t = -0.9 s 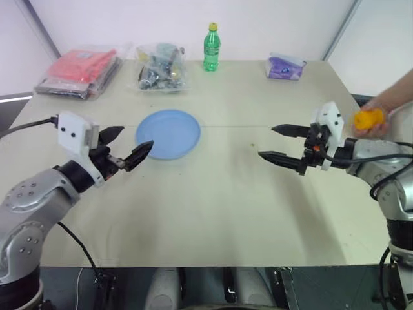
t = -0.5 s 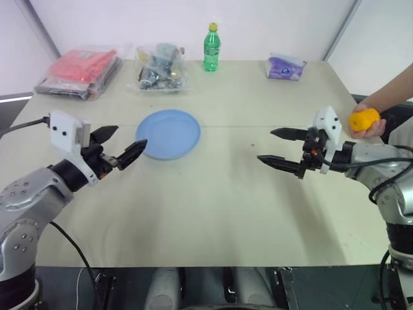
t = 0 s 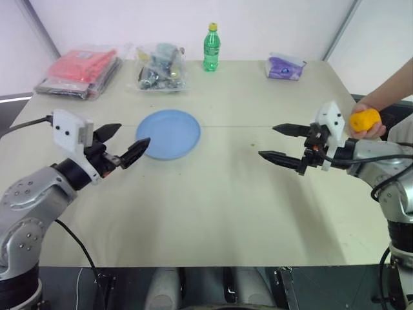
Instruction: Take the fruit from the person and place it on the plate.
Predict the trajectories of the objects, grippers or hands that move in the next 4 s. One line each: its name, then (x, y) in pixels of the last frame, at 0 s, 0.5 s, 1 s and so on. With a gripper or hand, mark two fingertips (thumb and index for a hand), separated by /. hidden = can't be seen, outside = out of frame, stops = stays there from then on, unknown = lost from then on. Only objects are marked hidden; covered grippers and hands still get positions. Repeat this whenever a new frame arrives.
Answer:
yellow-orange fruit: (365, 120) (302, 101) (240, 82) (215, 76) (216, 73) (218, 75) (214, 73) (207, 79) (189, 112)
left gripper: (121, 125)/(150, 138) (123, 122)/(153, 136) (126, 120)/(155, 134) (128, 117)/(157, 131) (131, 119)/(160, 133) (133, 119)/(162, 134) (132, 119)/(162, 133) (127, 121)/(158, 134) (111, 128)/(143, 139)
right gripper: (272, 128)/(259, 152) (271, 124)/(257, 148) (270, 120)/(254, 144) (257, 97)/(237, 117) (235, 80)/(216, 95) (220, 70)/(200, 82) (215, 69)/(196, 81) (209, 80)/(196, 90) (193, 114)/(182, 123)
human hand: (368, 135)/(355, 136) (306, 109)/(291, 109) (244, 82)/(228, 82) (220, 74)/(202, 71) (223, 70)/(203, 68) (226, 70)/(204, 68) (224, 70)/(200, 69) (245, 83)/(212, 88) (321, 123)/(297, 118)

